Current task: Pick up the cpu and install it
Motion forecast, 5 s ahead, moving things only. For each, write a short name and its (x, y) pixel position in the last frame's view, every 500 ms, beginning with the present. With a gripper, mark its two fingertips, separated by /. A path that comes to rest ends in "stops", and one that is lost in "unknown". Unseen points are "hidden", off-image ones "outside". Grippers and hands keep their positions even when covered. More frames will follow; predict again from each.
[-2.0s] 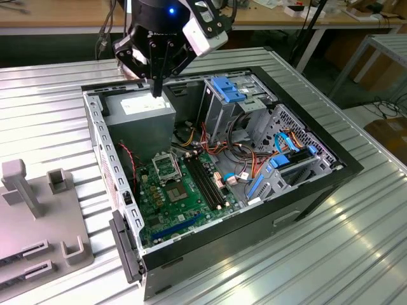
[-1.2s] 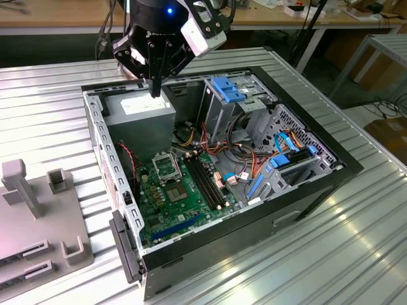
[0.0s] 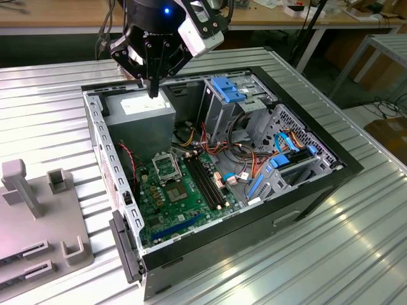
gripper: (152, 94)/(152, 94) (151, 94)/(150, 94) (149, 94)/(149, 94) (148, 95)/(148, 95) (146, 95)/(146, 95) (145, 95)/(145, 95) (144, 95)/(143, 95) (143, 95)/(142, 95) (142, 95)/(141, 95) stops

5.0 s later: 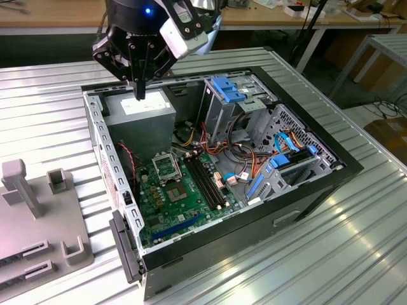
gripper: (139, 96)/(139, 96) (138, 96)/(137, 96) (137, 96)/(136, 96) (136, 96)/(135, 96) (133, 97)/(133, 97) (130, 97)/(130, 97) (127, 98)/(127, 98) (124, 98)/(124, 98) (121, 99)/(120, 99) (118, 99)/(117, 99) (115, 100)/(114, 100)

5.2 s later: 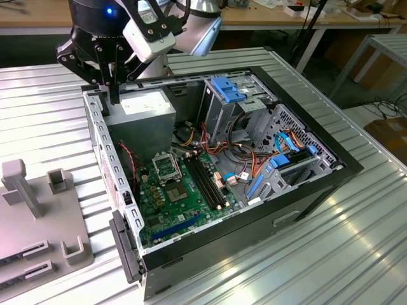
gripper: (114, 100)/(113, 100) (111, 100)/(110, 100) (107, 101)/(107, 101) (105, 101)/(105, 101) (103, 102)/(102, 102) (100, 102)/(100, 102) (98, 102)/(98, 102) (96, 103)/(95, 103) (93, 103)/(93, 103) (90, 104)/(90, 104) (88, 104)/(87, 104)

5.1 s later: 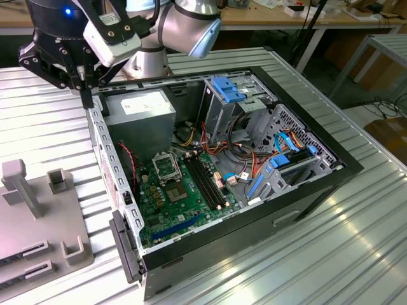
gripper: (87, 104)/(87, 104) (85, 104)/(84, 104) (82, 105)/(82, 105) (79, 105)/(79, 105) (77, 106)/(76, 106) (74, 106)/(74, 106) (71, 107)/(71, 107) (68, 107)/(68, 107) (65, 108)/(64, 108) (62, 108)/(61, 108) (59, 109)/(59, 109)

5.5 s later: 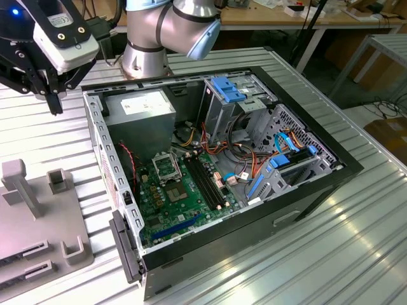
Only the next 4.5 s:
gripper: (56, 109)/(56, 109) (54, 109)/(54, 109) (51, 110)/(50, 110) (48, 110)/(48, 110) (46, 111)/(45, 111) (42, 111)/(41, 111) (39, 112)/(38, 112) (35, 113)/(35, 113) (30, 113)/(30, 113) (25, 114)/(24, 114)

